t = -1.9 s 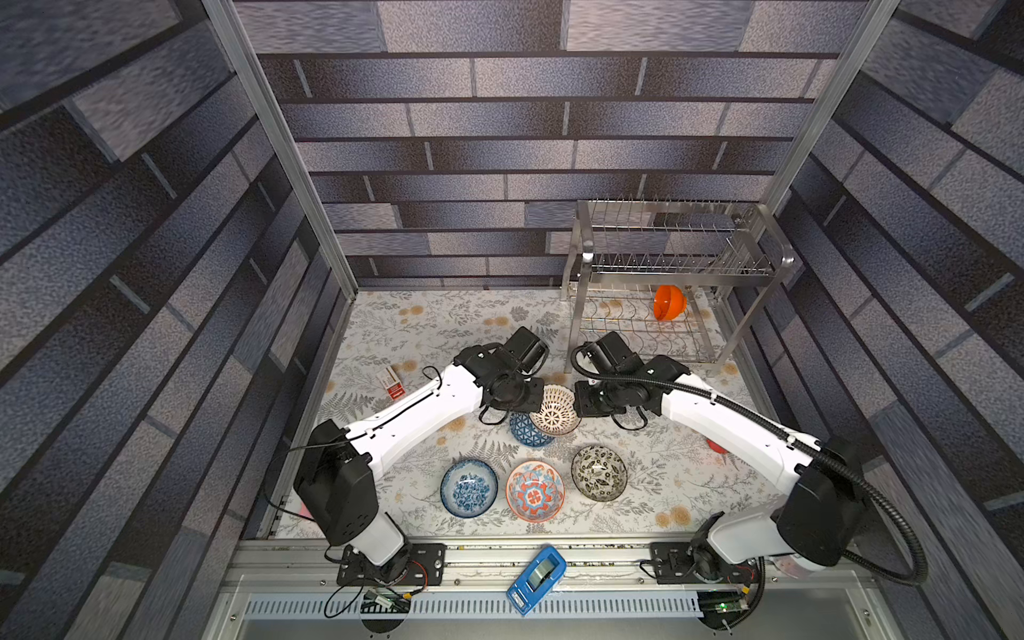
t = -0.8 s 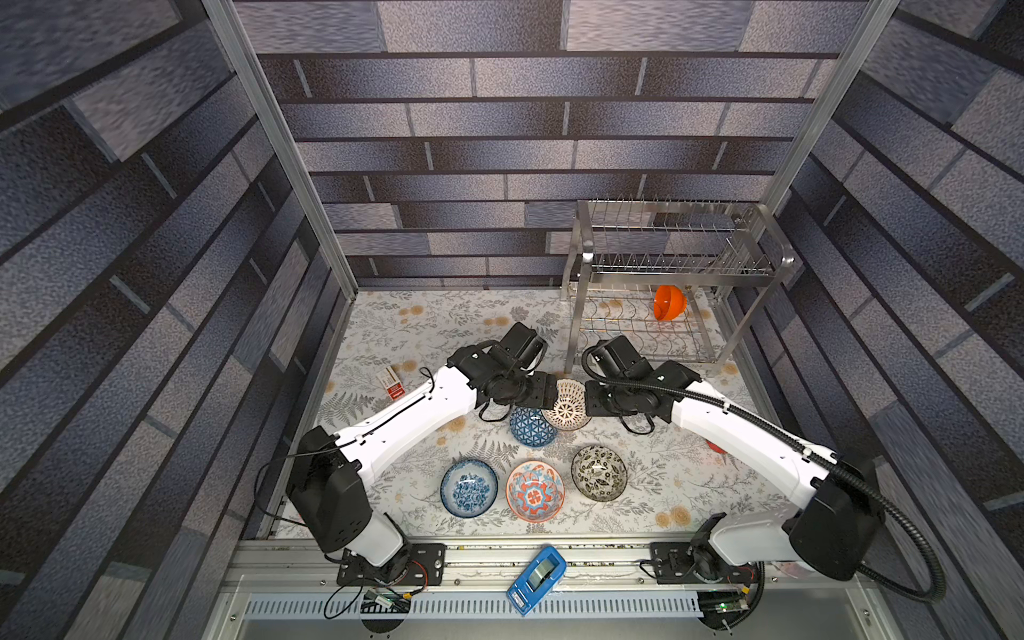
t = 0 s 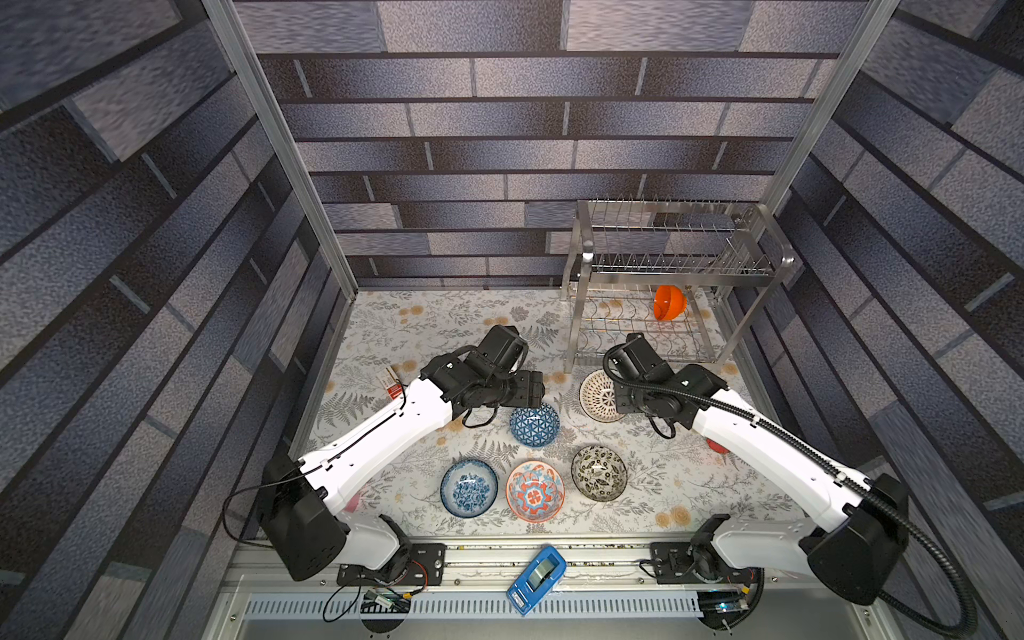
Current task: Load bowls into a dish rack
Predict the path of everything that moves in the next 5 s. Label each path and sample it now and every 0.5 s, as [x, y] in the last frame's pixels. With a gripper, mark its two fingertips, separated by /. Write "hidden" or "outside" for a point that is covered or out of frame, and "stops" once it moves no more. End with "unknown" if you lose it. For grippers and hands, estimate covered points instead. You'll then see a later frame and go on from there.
white bowl with brown pattern: [603, 395] [623, 382] [635, 374] hidden hidden hidden hidden hidden [650, 305] stops
robot's left gripper: [507, 390]/[543, 392] [504, 391]/[540, 391] [501, 389]/[536, 388] [497, 387]/[531, 386] [491, 389]/[525, 386] [489, 388]/[523, 385] [490, 385]/[523, 382] stops
robot's right gripper: [631, 390]/[633, 390] [656, 373]/[659, 373] [662, 353]/[664, 352] [666, 335]/[668, 334] [663, 329]/[664, 328] [662, 318]/[664, 317] [658, 310]/[659, 309] [654, 303]/[656, 302] [654, 296]/[655, 295] [654, 288]/[655, 288] [657, 286]/[658, 285]

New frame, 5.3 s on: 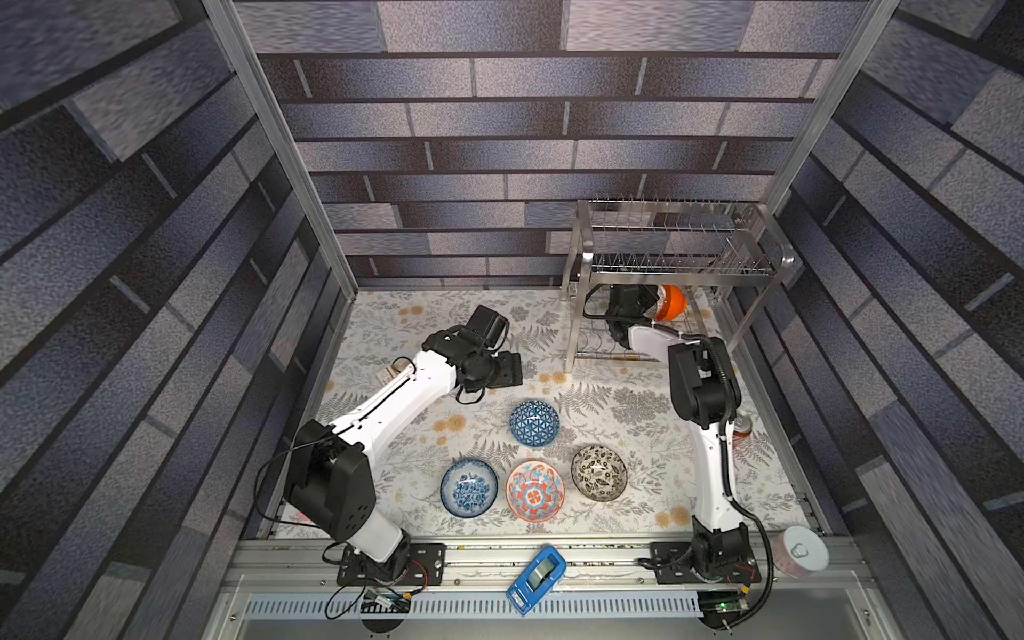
robot's right gripper: [657, 286]/[658, 285] [657, 284]/[658, 283] [656, 287]/[657, 286] [654, 287]/[655, 286] [653, 287]/[655, 286] [650, 288]/[652, 286] [649, 289]/[651, 287] [647, 291]/[650, 287] [641, 296]/[652, 286] [639, 294]/[656, 279] [640, 303]/[664, 287]

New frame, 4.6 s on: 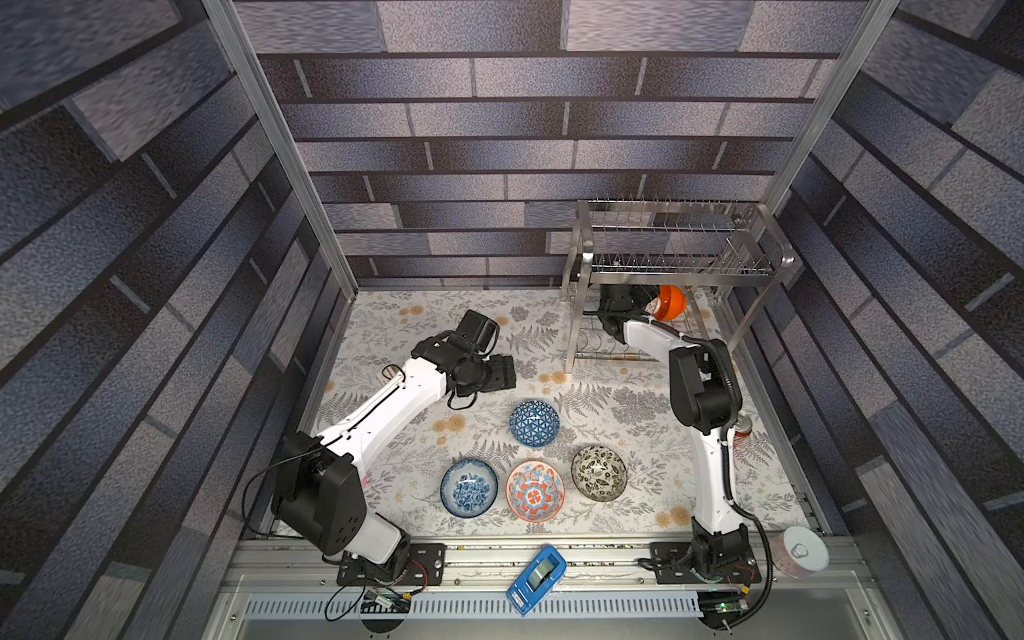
robot's left gripper: [481, 385]/[514, 379] [481, 388]/[515, 382] [479, 391]/[513, 385] [478, 396]/[512, 391] [476, 401]/[508, 395] [477, 405]/[509, 400] [482, 417]/[515, 414] [494, 419]/[521, 419] [504, 419]/[517, 419] [508, 421]/[514, 422] [515, 418]/[517, 418]
robot's right gripper: [640, 294]/[658, 279] [639, 306]/[665, 289] [638, 317]/[668, 301] [639, 330]/[672, 317] [639, 339]/[677, 330] [627, 350]/[669, 349] [600, 387]/[640, 391] [592, 409]/[624, 414] stops

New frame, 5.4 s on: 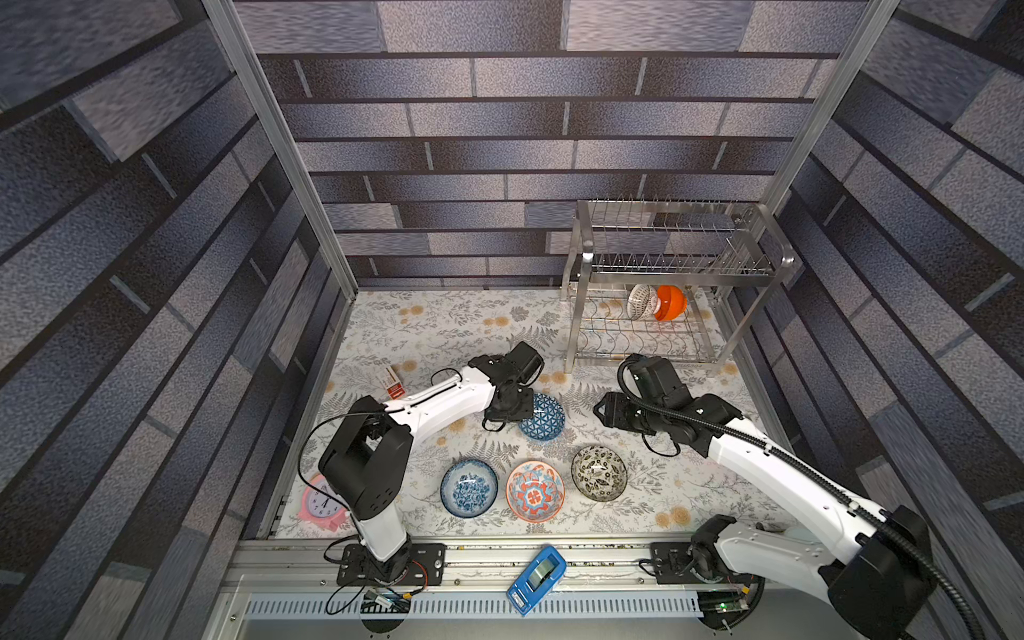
dark blue geometric bowl: [541, 416] [549, 415] [550, 416] [550, 417] [549, 418] [549, 418] [549, 419] [551, 415] [556, 412] [567, 407] [592, 396]
robot's left gripper: [516, 415]/[518, 415] [524, 413]/[526, 413] [526, 416]/[529, 416] [525, 418]/[528, 418] [523, 418]/[526, 418] [523, 418]/[526, 418] [523, 417]/[526, 417] [520, 414]/[538, 414] [509, 411]/[543, 410] [497, 407]/[531, 403] [495, 408]/[528, 403]
robot's right gripper: [594, 410]/[614, 414] [577, 410]/[601, 414] [564, 411]/[580, 413] [564, 413]/[573, 414] [564, 413]/[570, 413] [563, 414]/[570, 414] [568, 416]/[570, 416] [571, 413]/[572, 413] [575, 410]/[576, 410] [593, 404]/[594, 404] [621, 392]/[623, 392]

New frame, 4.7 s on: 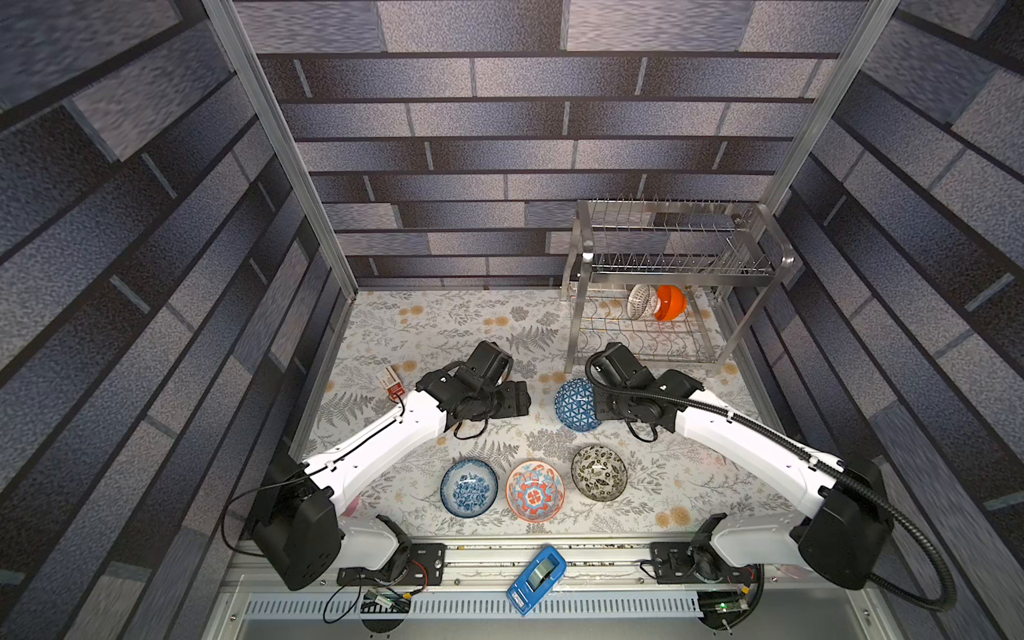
dark blue geometric bowl: [578, 405] [603, 391] [615, 379] [618, 365] [620, 350] [622, 337] [622, 333] [622, 328] [622, 325] hidden hidden
robot's right gripper: [605, 400]/[606, 400] [633, 387]/[635, 387] [644, 376]/[646, 376] [646, 358]/[648, 358] [646, 343]/[648, 343] [650, 331]/[652, 331] [645, 323]/[647, 323] [643, 323]/[644, 322] [643, 313]/[645, 312] [641, 307]/[643, 306] [641, 299]/[643, 298]

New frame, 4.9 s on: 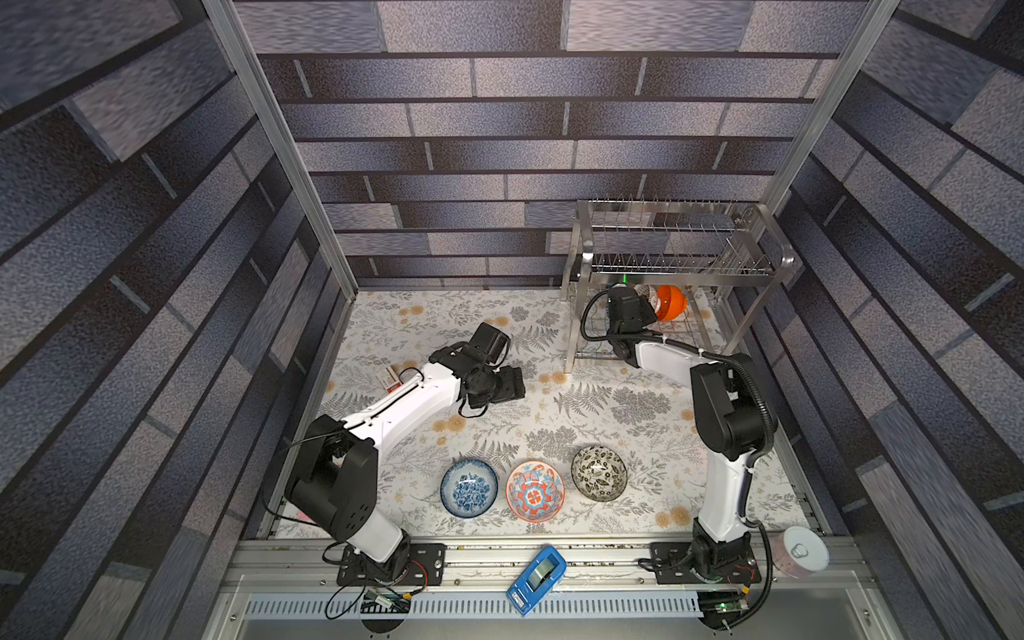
robot's right gripper: [642, 301]/[643, 300] [639, 296]/[640, 295] [634, 287]/[635, 286] [632, 285]/[633, 284] [632, 282]/[633, 281] [630, 284]/[631, 283] [625, 283]/[626, 283] stops

